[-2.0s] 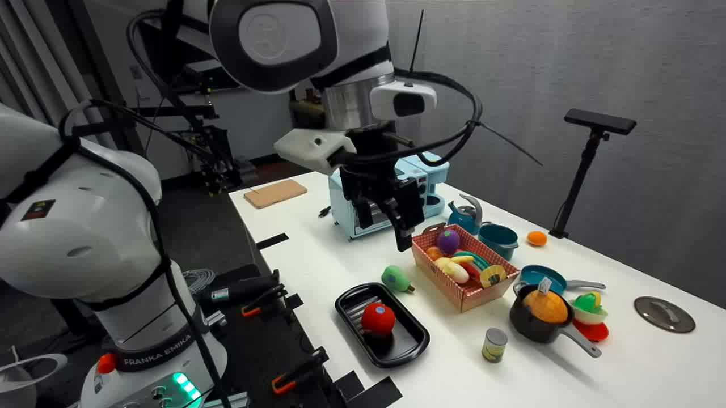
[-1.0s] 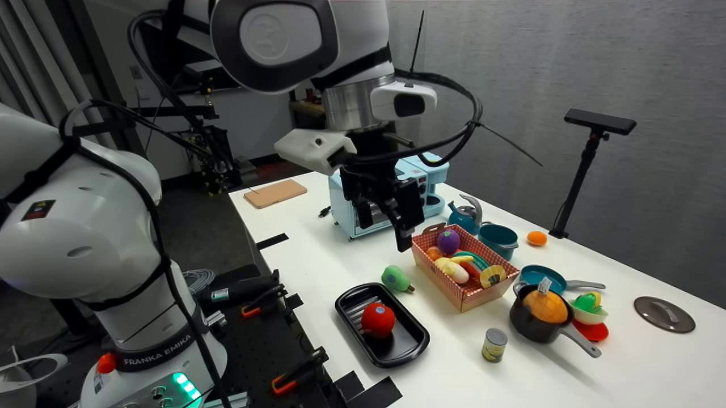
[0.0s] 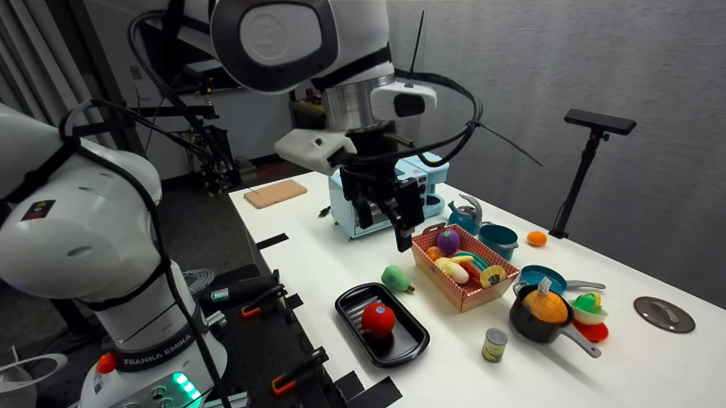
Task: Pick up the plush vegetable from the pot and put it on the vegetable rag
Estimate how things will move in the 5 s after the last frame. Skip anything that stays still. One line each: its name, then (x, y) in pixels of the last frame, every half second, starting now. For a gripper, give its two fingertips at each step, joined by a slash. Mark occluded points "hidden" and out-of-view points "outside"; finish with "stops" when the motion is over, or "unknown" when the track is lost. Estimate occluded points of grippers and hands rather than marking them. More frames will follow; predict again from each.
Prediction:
gripper: (405, 247)/(369, 228) (405, 247)/(369, 228) (405, 247)/(369, 228) (406, 248)/(372, 227) (403, 263)/(377, 239) (414, 272)/(394, 248) (445, 275)/(425, 251) (473, 279)/(451, 255) (500, 274)/(476, 251) (520, 278)/(493, 257) (532, 279)/(506, 259)

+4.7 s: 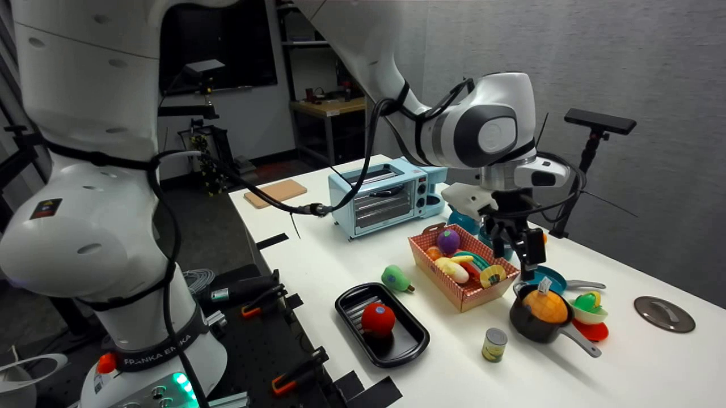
gripper: (527, 278)/(500, 258) (531, 280)/(507, 260) (531, 284)/(509, 263) (539, 275)/(518, 254) (550, 273)/(530, 252) (561, 286)/(541, 263) (568, 298)/(547, 275) (566, 312)/(545, 288) (565, 320)/(544, 297) (560, 321)/(545, 305) (555, 314)/(552, 311)

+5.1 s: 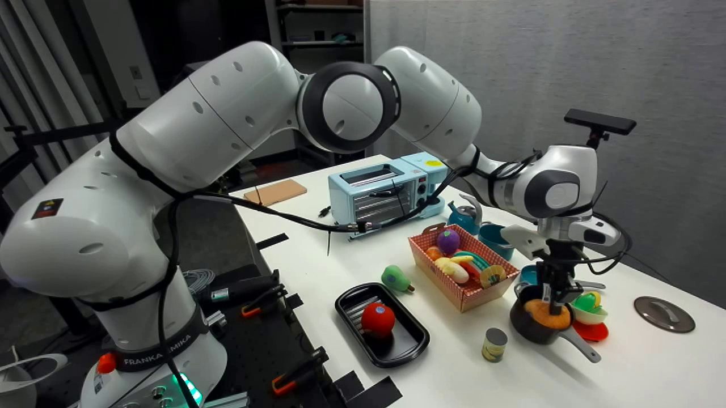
orange plush pineapple: (547, 312) (546, 306) (542, 298) (517, 280) (493, 263) (475, 251) (464, 247) (455, 242) (458, 233) (465, 247) (472, 262)
gripper: (555, 314)/(553, 311) (557, 305)/(555, 303) (553, 298)/(551, 296) (530, 280)/(528, 278) (500, 260)/(498, 259) (482, 247)/(481, 246) (471, 243)/(469, 242) (461, 238)/(460, 237) (466, 229)/(464, 228) (481, 218)/(479, 218) (490, 217)/(477, 213)

